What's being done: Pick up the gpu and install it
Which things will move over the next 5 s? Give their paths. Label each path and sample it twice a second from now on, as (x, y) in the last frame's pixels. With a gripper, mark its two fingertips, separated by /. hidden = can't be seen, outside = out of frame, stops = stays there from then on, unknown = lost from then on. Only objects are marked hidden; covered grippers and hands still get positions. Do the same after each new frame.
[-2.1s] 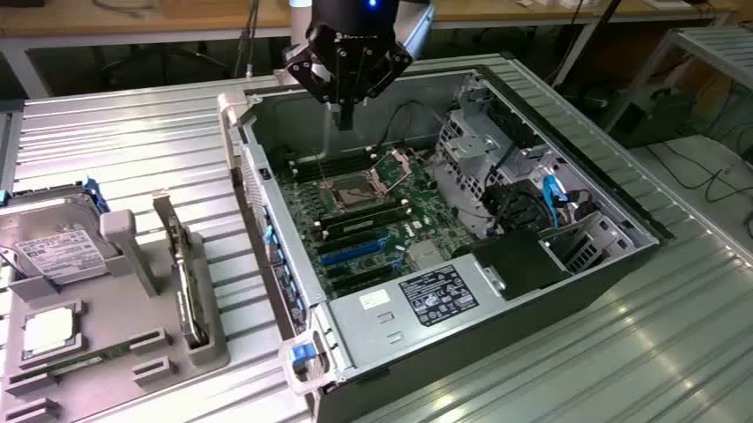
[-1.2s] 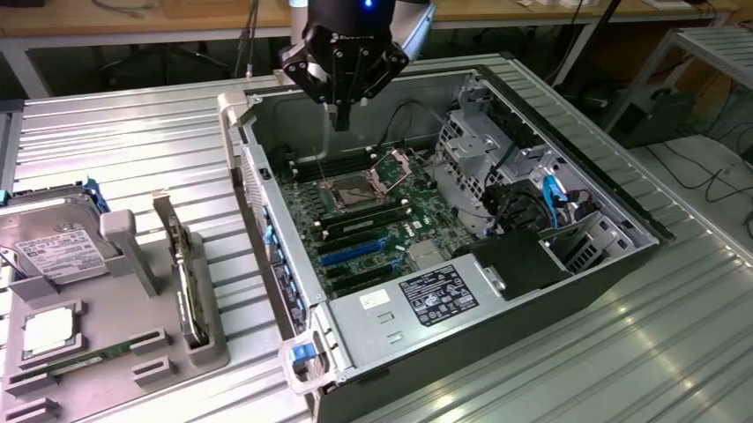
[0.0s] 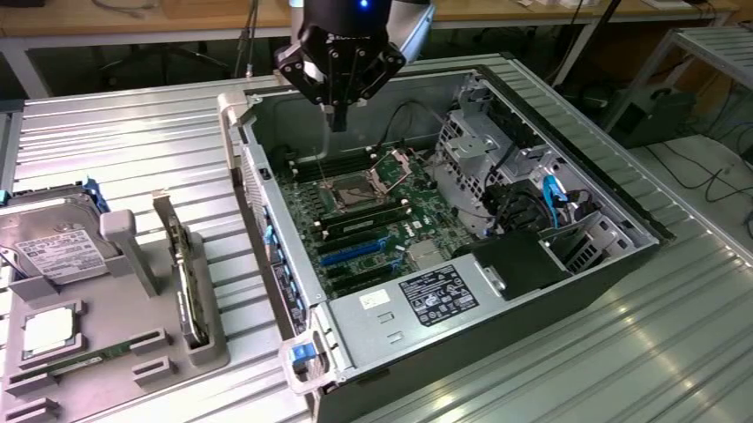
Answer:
gripper: (337, 126)/(337, 127) (336, 127)/(335, 127) (334, 127)/(334, 127) (332, 127)/(332, 127) (329, 128)/(328, 128) (325, 129)/(325, 129) (321, 130)/(321, 130) (316, 131)/(316, 131) (313, 132)/(312, 132) (309, 133)/(309, 133) (306, 133)/(305, 133)

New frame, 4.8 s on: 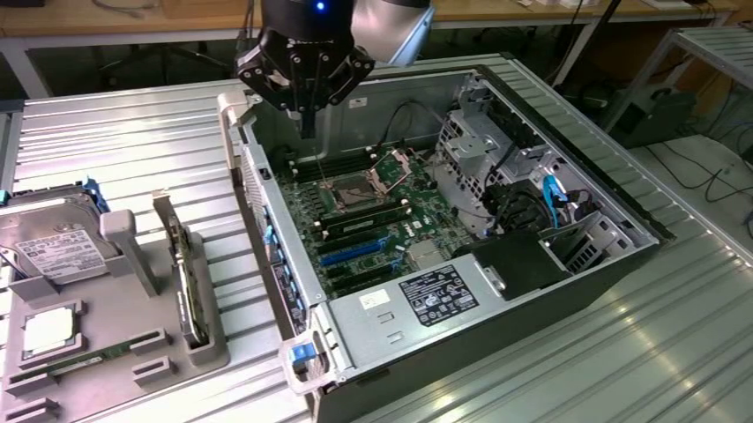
gripper: (307, 133)/(306, 133) (303, 134)/(302, 134) (298, 135)/(298, 135) (295, 136)/(294, 136) (291, 137)/(291, 137) (288, 138)/(287, 138) (284, 138)/(283, 138) (281, 139)/(280, 139) (277, 140)/(276, 140) (274, 141)/(273, 141) (270, 141)/(270, 141)

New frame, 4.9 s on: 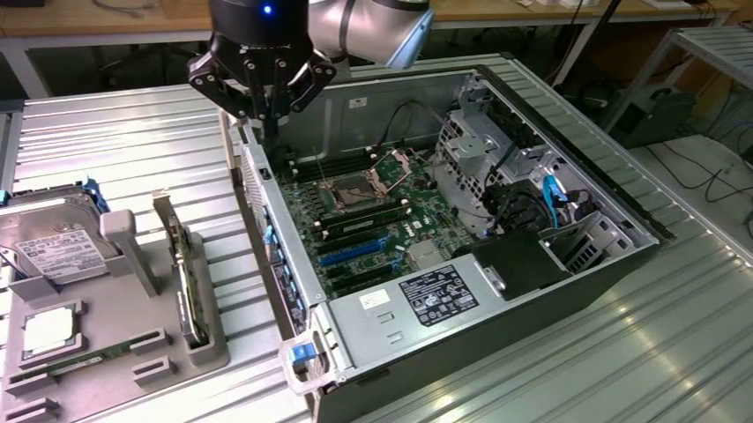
gripper: (271, 141)/(271, 141) (268, 142)/(267, 142) (265, 143)/(264, 143) (261, 144)/(261, 144) (258, 145)/(257, 145) (255, 146)/(254, 146) (252, 146)/(251, 146) (247, 148)/(246, 148) (241, 149)/(241, 149) (236, 151)/(235, 151) (226, 154)/(225, 154)

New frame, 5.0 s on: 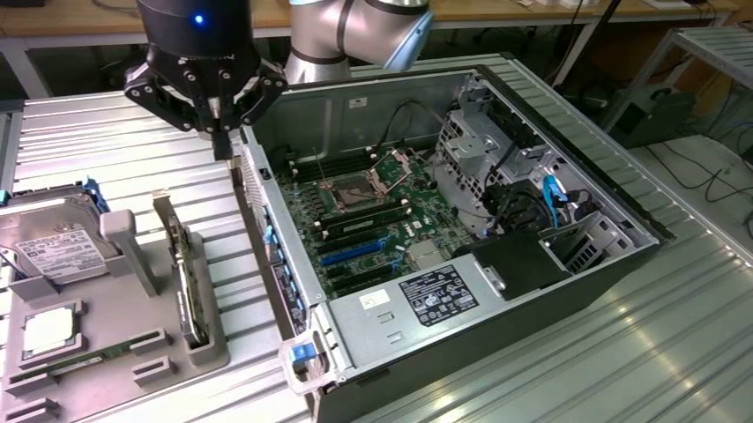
gripper: (226, 154)/(225, 154) (221, 156)/(221, 156) (218, 157)/(217, 157) (215, 158)/(214, 158) (213, 159)/(213, 159) (212, 159)/(211, 159) (208, 161)/(207, 161) (206, 162)/(206, 162) (205, 164)/(204, 164) (204, 167)/(203, 167) (202, 170)/(201, 170)

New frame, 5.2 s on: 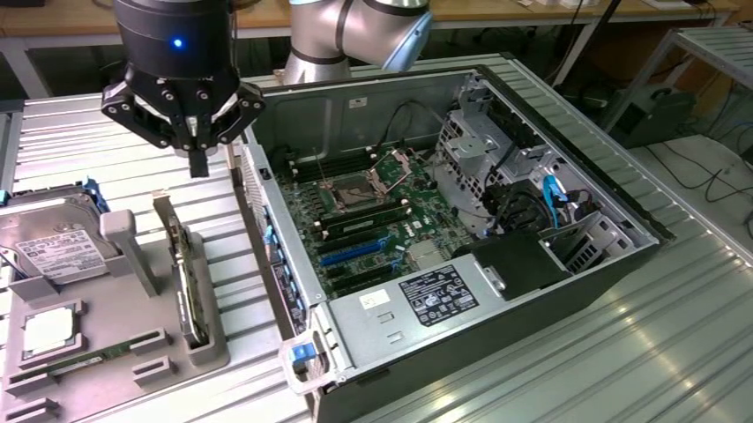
gripper: (201, 172)/(200, 172) (200, 174)/(199, 174) (198, 175)/(197, 176) (197, 176)/(197, 176) (197, 176)/(196, 176) (199, 176)/(198, 176) (198, 177)/(197, 177) (190, 179)/(190, 179) (181, 181)/(180, 181) (168, 184)/(168, 184) (160, 186)/(159, 186)

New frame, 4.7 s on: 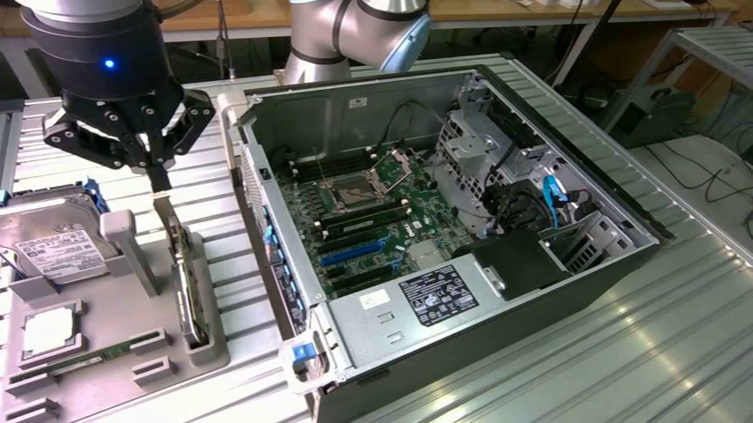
gripper: (163, 185)/(163, 185) (160, 186)/(159, 186) (160, 186)/(159, 186) (160, 186)/(159, 186) (169, 184)/(150, 189) (178, 181)/(139, 191) (188, 176)/(127, 191) (188, 177)/(127, 192) (187, 179)/(126, 195) stops

